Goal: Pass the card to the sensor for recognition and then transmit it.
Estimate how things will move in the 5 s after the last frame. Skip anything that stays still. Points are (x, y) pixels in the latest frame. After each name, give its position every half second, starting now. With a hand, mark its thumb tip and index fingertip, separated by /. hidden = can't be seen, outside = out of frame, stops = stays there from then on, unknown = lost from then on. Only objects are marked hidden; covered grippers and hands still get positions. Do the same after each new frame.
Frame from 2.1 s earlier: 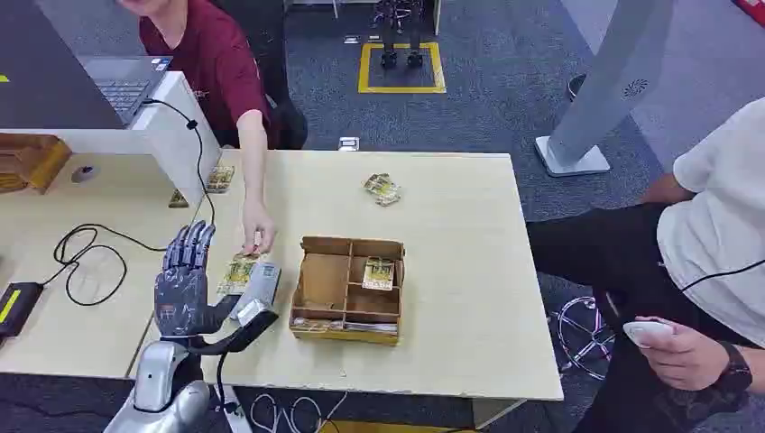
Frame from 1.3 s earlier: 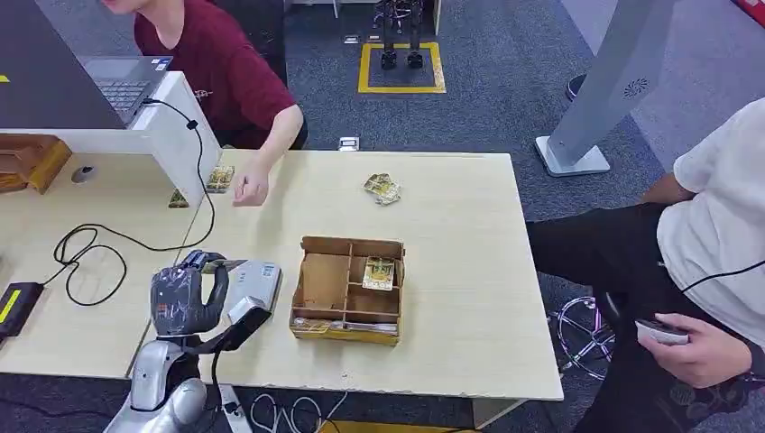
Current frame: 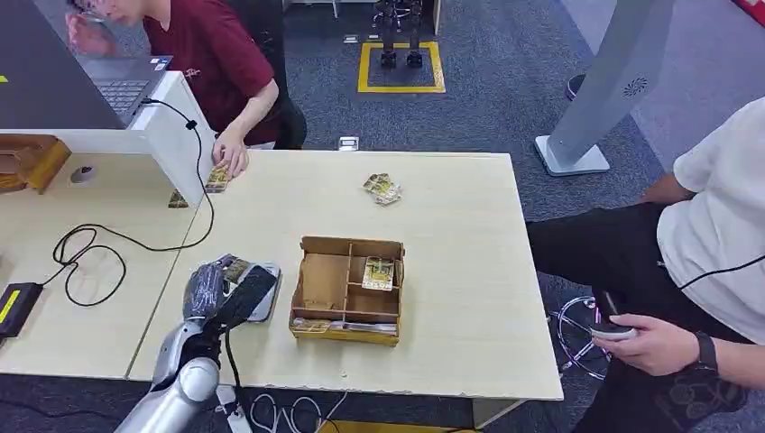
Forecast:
yellow patterned card: (235, 270) (244, 279) (245, 282) (249, 279) (254, 254) (232, 221) (219, 206) (218, 200) (228, 197) (223, 189) (219, 183)
white handheld controller: (612, 324) (602, 337) (599, 341) (619, 322) (643, 310) (607, 312) (597, 308) (597, 308) (609, 308) hidden hidden
five-fingered robot hand: (237, 275)/(231, 258) (247, 281)/(239, 267) (249, 285)/(240, 270) (252, 282)/(244, 267) (253, 257)/(243, 244) (227, 223)/(216, 213) (204, 214)/(195, 197) (217, 209)/(199, 189) (224, 212)/(206, 184) (241, 243)/(209, 191) (259, 284)/(225, 217)
right-side hand of person in maroon: (218, 161)/(222, 171) (216, 164)/(222, 173) (216, 164)/(222, 173) (216, 163)/(221, 172) (216, 163)/(221, 171) (221, 164)/(225, 173) (250, 171)/(249, 182) (229, 183)/(239, 206) (247, 190)/(240, 205) (228, 180)/(227, 192) (211, 170)/(215, 184)
left-side hand of person in maroon: (82, 24)/(73, 16) (106, 48)/(99, 37) (115, 50)/(109, 38) (118, 45)/(112, 31) outside outside outside outside outside outside outside
hand of person in white: (610, 318)/(593, 341) (598, 330)/(580, 353) (592, 333)/(576, 355) (618, 313)/(597, 334) (643, 295)/(616, 317) (598, 296)/(584, 319) (587, 294)/(574, 315) (588, 294)/(575, 315) (603, 292)/(585, 314) (685, 284)/(678, 306) (731, 275)/(733, 297)

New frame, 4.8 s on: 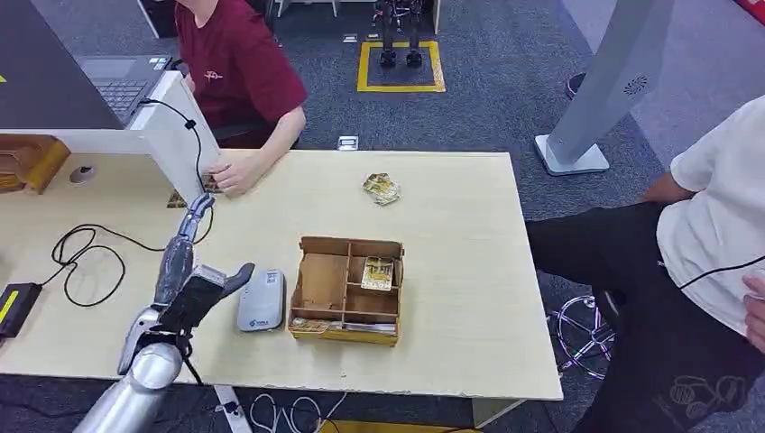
white handheld controller: hidden hidden (690, 268) (671, 268) (644, 278) (637, 281) (635, 283) (632, 289) (633, 293) (647, 288) (711, 265)
five-fingered robot hand: (252, 266)/(210, 197) (270, 311)/(246, 247) (287, 356)/(282, 297) (314, 377)/(322, 321) (324, 367)/(330, 310) (325, 362)/(335, 306) (326, 362)/(336, 305) (320, 350)/(324, 292) (314, 343)/(316, 285) (309, 329)/(311, 307) (306, 326)/(307, 312)
right-side hand of person in maroon: (210, 171)/(216, 183) (211, 169)/(212, 185) (211, 168)/(208, 186) (215, 165)/(207, 183) (215, 165)/(208, 183) (215, 165)/(209, 184) (212, 167)/(206, 184) (214, 160)/(212, 173) (220, 157)/(218, 171) stops
left-side hand of person in maroon: outside outside outside outside outside outside (122, 29)/(109, 24) (112, 68)/(86, 66) (118, 66)/(91, 66) (110, 64)/(87, 65) (111, 65)/(88, 67)
hand of person in white: (745, 279)/(746, 300) (711, 270)/(713, 291) (677, 261)/(681, 282) (650, 261)/(655, 280) (625, 272)/(632, 289) (620, 276)/(626, 293) (618, 279)/(624, 297) (616, 285)/(622, 301) (617, 291)/(623, 307) (631, 286)/(635, 303) (693, 265)/(689, 280)

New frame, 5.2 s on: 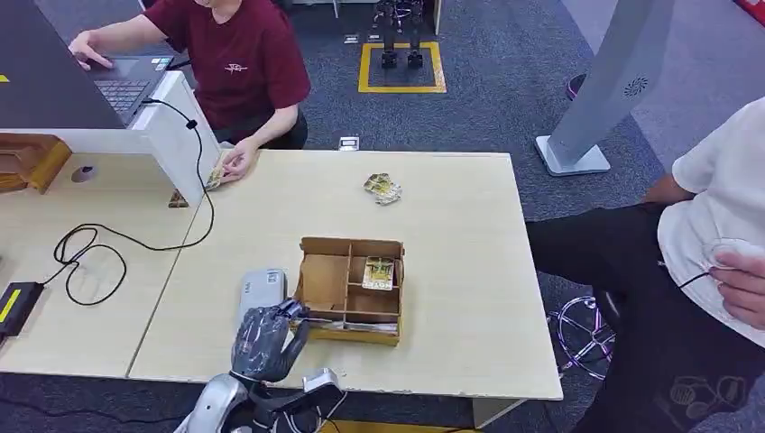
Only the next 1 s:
beige printed card: (313, 321) (257, 227) (235, 189)
white handheld controller: (736, 256) (724, 255) (650, 263)
five-fingered robot hand: (305, 324)/(306, 313) (245, 230)/(253, 221) (224, 193)/(231, 183)
right-side hand of person in maroon: (225, 161)/(222, 176) (224, 160)/(222, 171) (256, 153)/(259, 164)
left-side hand of person in maroon: (111, 66)/(88, 68) (115, 63)/(91, 67) (81, 56)/(69, 53)
hand of person in white: (717, 256)/(711, 272) (708, 256)/(700, 272) (638, 268)/(635, 282)

